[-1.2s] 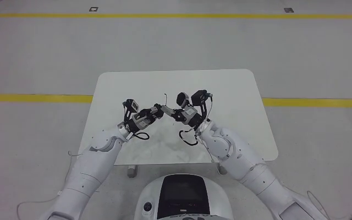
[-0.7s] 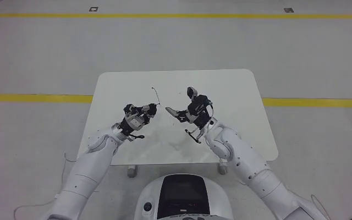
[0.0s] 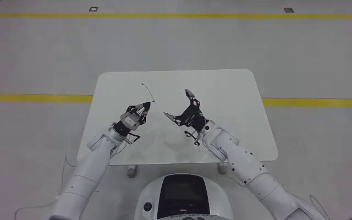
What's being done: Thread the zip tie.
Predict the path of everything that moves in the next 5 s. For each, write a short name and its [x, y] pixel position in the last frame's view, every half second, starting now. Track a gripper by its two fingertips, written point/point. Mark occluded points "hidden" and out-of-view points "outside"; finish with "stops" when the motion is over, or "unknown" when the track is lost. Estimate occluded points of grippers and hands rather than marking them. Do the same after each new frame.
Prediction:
thin dark green zip tie: [150, 94] [151, 93] [153, 94] [155, 94] [155, 94] [155, 94] [154, 97] [154, 99] [157, 100] [159, 100] [160, 101]
robot's right gripper: [163, 115]/[187, 89] [159, 117]/[183, 90] [158, 116]/[183, 89] [157, 111]/[175, 91] [160, 105]/[165, 98] [158, 104]/[162, 99] [162, 101]/[162, 101] [165, 101]/[166, 100] [169, 101]/[169, 101] stops

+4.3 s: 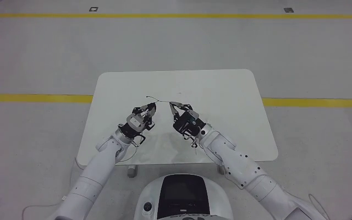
thin dark green zip tie: [158, 100] [160, 101] [161, 101] [163, 101] [166, 102] [169, 102] [164, 108] [161, 112] [157, 112] [155, 110] [156, 108]
robot's right gripper: [169, 102]/[169, 102] [170, 103]/[171, 102] [172, 103]/[172, 103] [173, 103]/[174, 102] [177, 103]/[177, 102] [180, 102]/[180, 101] [182, 103]/[182, 103] [184, 104]/[184, 104] [177, 116]/[200, 94] [184, 114]/[209, 92] [194, 106]/[222, 87]

